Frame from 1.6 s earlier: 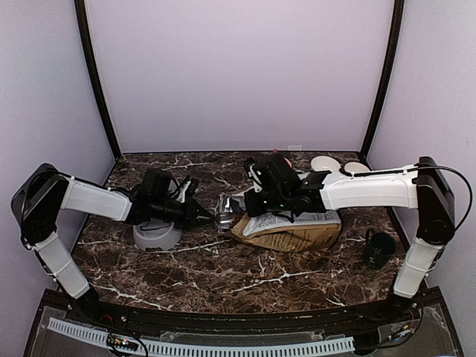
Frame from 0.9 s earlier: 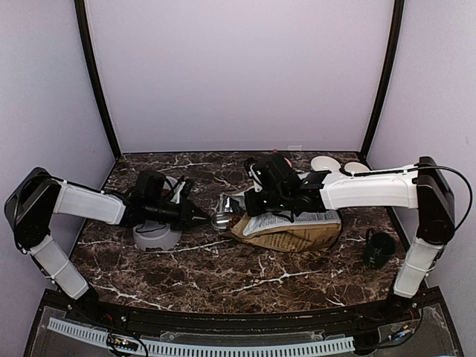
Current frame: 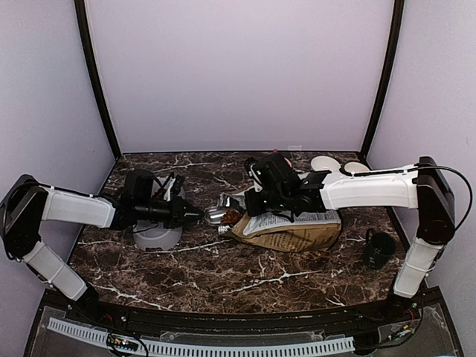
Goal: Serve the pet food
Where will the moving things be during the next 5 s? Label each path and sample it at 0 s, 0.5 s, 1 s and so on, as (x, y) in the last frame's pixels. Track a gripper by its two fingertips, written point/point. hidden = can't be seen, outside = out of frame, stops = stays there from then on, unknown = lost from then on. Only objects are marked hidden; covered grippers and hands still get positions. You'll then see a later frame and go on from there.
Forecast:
metal scoop: (219, 215) (211, 213) (201, 210) (183, 200) (166, 192) (154, 185) (147, 180) (143, 179) (141, 179) stops
robot's left gripper: (202, 215)/(203, 214) (195, 215)/(196, 214) (183, 213)/(184, 212) (165, 206)/(165, 205) (148, 198)/(148, 196) (137, 194)/(137, 192) (131, 184)/(132, 183) (128, 181)/(129, 180) stops

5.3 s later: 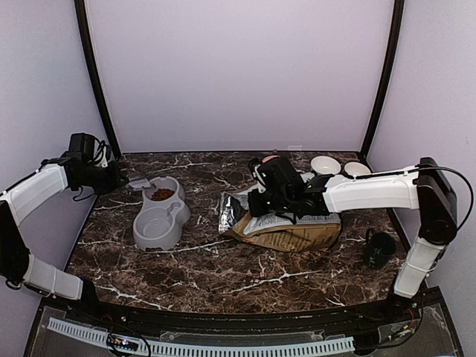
metal scoop: (138, 182) (149, 182) (171, 180) (201, 198) (218, 214) (229, 221) (241, 224) (243, 224) (244, 224) (244, 223) (240, 222)
robot's left gripper: (126, 182)/(128, 181) (134, 182)/(136, 181) (156, 181)/(157, 181) (185, 198)/(186, 198) (201, 213)/(202, 213) (214, 221)/(215, 221) (226, 224)/(227, 224) (230, 224)/(231, 224) (228, 226)/(230, 226) stops

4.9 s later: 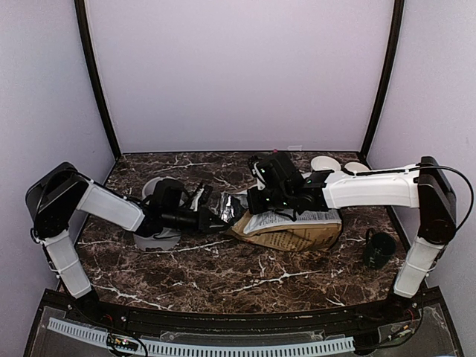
metal scoop: (242, 222) (234, 221) (230, 220) (224, 220) (220, 216) (217, 207) (217, 198) (204, 195) (185, 196) (166, 191) (152, 196)
robot's left gripper: (226, 227)/(227, 226) (220, 224)/(221, 224) (215, 220)/(216, 220) (207, 223)/(208, 223) (201, 221)/(202, 220) (197, 214)/(198, 213) (198, 205)/(197, 204) (187, 202)/(186, 201) (165, 200)/(165, 199) (152, 203)/(152, 202) (138, 206)/(139, 205)

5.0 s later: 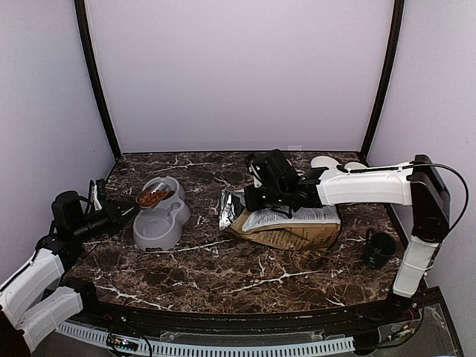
metal scoop: (152, 196) (146, 203) (144, 215) (143, 220) (142, 220) (141, 218) (140, 217) (137, 219) (135, 222) (134, 216) (164, 195)
robot's left gripper: (137, 207)/(138, 205) (131, 214)/(132, 212) (130, 224)/(131, 222) (130, 227)/(131, 225) (128, 226)/(129, 224) (126, 223)/(128, 221) (124, 221)/(125, 220) (120, 222)/(122, 220) (122, 224)/(124, 223) (122, 215)/(124, 214) (149, 197)/(151, 196)

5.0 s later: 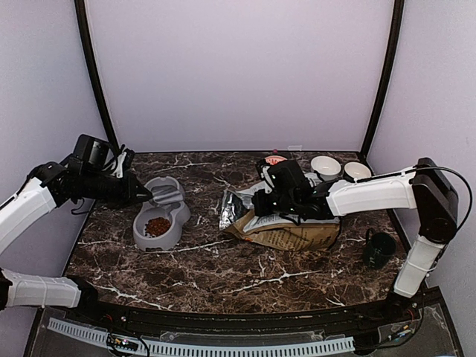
metal scoop: (164, 195) (198, 196) (225, 209) (230, 216) (234, 220) (241, 221) (248, 223) (251, 223) (250, 223) (247, 224) (242, 224)
robot's left gripper: (149, 197)/(151, 196) (182, 198)/(184, 197) (212, 210)/(213, 210) (214, 217)/(216, 217) (217, 220)/(218, 220) (225, 220)/(227, 220) (234, 220)/(236, 220) (238, 222)/(239, 222) (236, 225)/(237, 225) (232, 227)/(234, 227) (227, 224)/(228, 224)

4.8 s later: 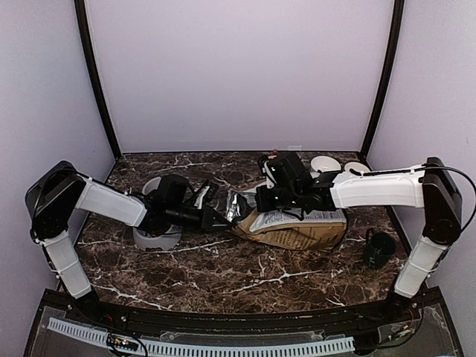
metal scoop: (245, 225) (236, 224) (229, 223) (226, 219) (225, 211) (223, 199) (212, 190) (193, 193) (177, 198) (162, 203) (148, 207)
robot's left gripper: (230, 227)/(231, 226) (222, 225)/(223, 225) (213, 226)/(214, 225) (207, 225)/(208, 225) (205, 218)/(206, 218) (203, 206)/(203, 205) (192, 196)/(192, 196) (173, 202)/(174, 201) (161, 211)/(162, 210) (147, 214)/(148, 212) (134, 216)/(136, 215)
robot's right gripper: (257, 198)/(257, 198) (257, 198)/(257, 198) (257, 198)/(257, 198) (257, 198)/(257, 198) (257, 197)/(257, 197) (257, 197)/(257, 197) (259, 193)/(259, 193) (266, 187)/(266, 187) stops

